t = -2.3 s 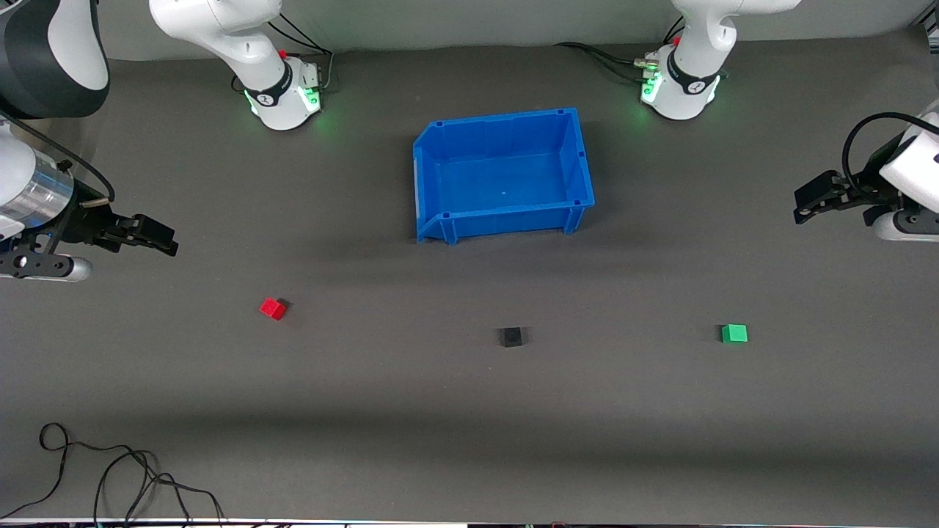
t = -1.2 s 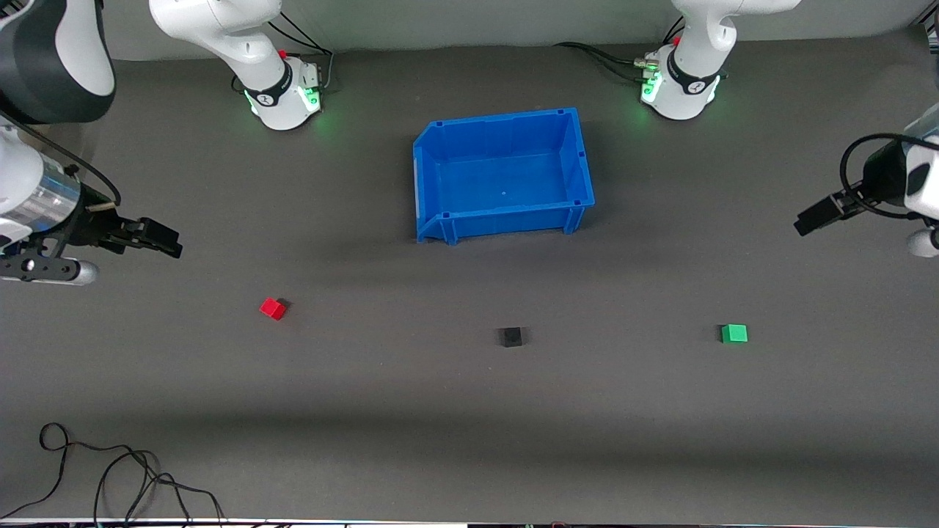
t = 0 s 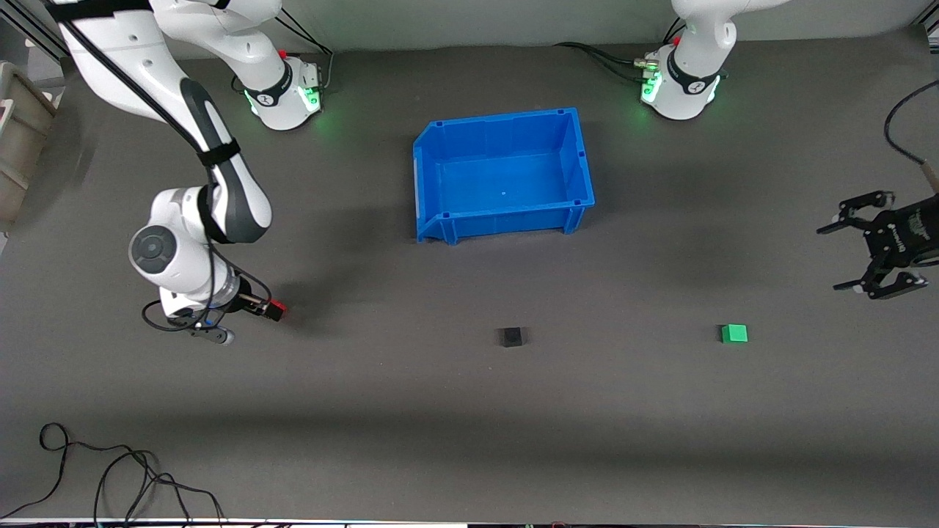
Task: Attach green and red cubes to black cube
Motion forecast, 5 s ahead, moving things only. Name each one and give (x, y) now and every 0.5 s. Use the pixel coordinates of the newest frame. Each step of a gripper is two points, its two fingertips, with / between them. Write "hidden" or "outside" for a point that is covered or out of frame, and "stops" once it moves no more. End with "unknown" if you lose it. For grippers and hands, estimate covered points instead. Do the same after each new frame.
red cube: (273, 308) (273, 308) (273, 308) (273, 308) (273, 308) (273, 308) (273, 308) (273, 308) (277, 311) (281, 313) (290, 317)
green cube: (734, 334) (734, 334) (734, 334) (734, 334) (734, 334) (733, 334) (732, 333) (725, 339) (663, 338) (602, 337) (547, 336)
robot's left gripper: (835, 287)/(819, 236) (783, 318)/(769, 274) (753, 333)/(743, 293) (744, 340)/(734, 302) (745, 347)/(735, 309) (737, 341)/(731, 320) (738, 344)/(734, 328) (729, 349)/(725, 331) (626, 346)/(624, 327) (559, 344)/(556, 327) (547, 346)/(544, 329)
robot's right gripper: (242, 305)/(276, 318) (251, 303)/(281, 318) (255, 304)/(282, 321) (258, 306)/(280, 320) (253, 308)/(275, 322) (255, 308)/(276, 322) (257, 308)/(278, 322) (259, 308)/(279, 321) (260, 309)/(280, 321) (265, 314)/(276, 321) (284, 320)/(293, 329)

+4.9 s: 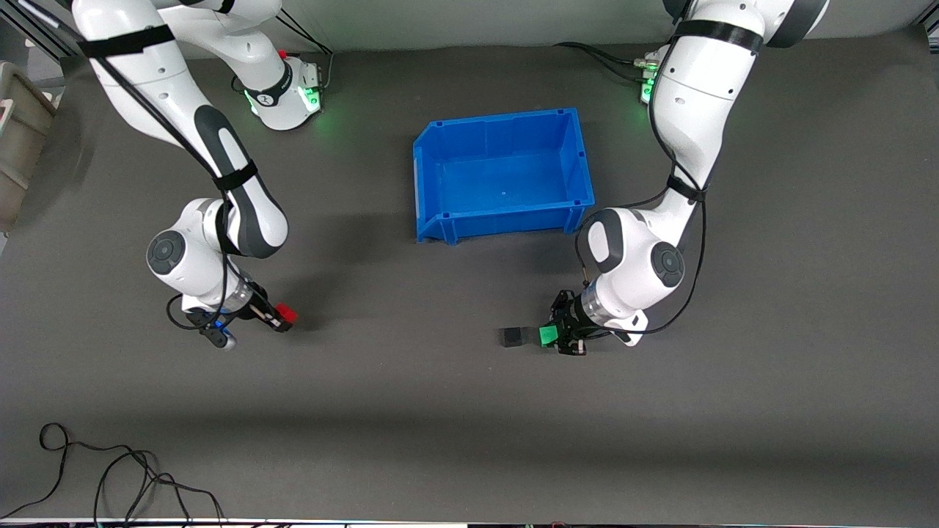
red cube: (285, 315) (327, 327) (393, 333) (444, 336) (462, 335) (481, 331) stops
green cube: (549, 336) (536, 337) (526, 336) (520, 333) stops
robot's left gripper: (549, 345)/(546, 329) (534, 347)/(531, 331) (530, 348)/(527, 332) (518, 342)/(516, 325) (519, 341)/(517, 325) (517, 342)/(515, 321) (526, 356)/(523, 318) (566, 370)/(563, 330) (650, 368)/(652, 325) (764, 327)/(783, 288) (808, 269)/(848, 242)
robot's right gripper: (277, 319)/(287, 327) (321, 329)/(327, 343) (396, 338)/(398, 355) (445, 330)/(444, 346) (457, 329)/(454, 345) (478, 325)/(475, 340) (479, 324)/(476, 340) (479, 324)/(476, 340) (483, 320)/(477, 354) (460, 306)/(460, 352) (303, 248)/(322, 297)

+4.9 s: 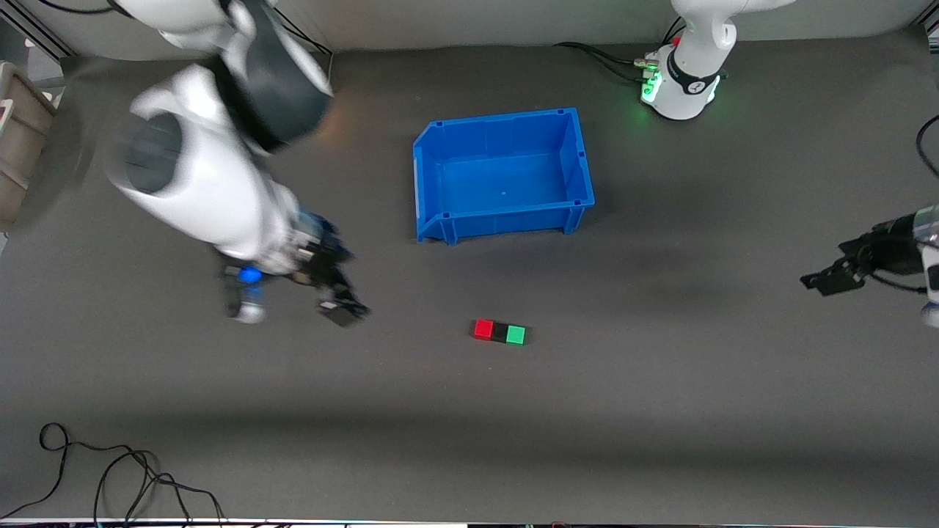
robot's left gripper: (804, 282)/(839, 252) (810, 250)/(862, 236) (812, 230)/(871, 225) (802, 231)/(863, 230) (795, 230)/(856, 230) (806, 226)/(870, 227) (805, 222)/(869, 223) stops
robot's right gripper: (351, 262)/(365, 313) (190, 236)/(227, 269) (117, 252)/(166, 266) (117, 255)/(170, 266) (102, 245)/(152, 254) (92, 237)/(144, 241) stops

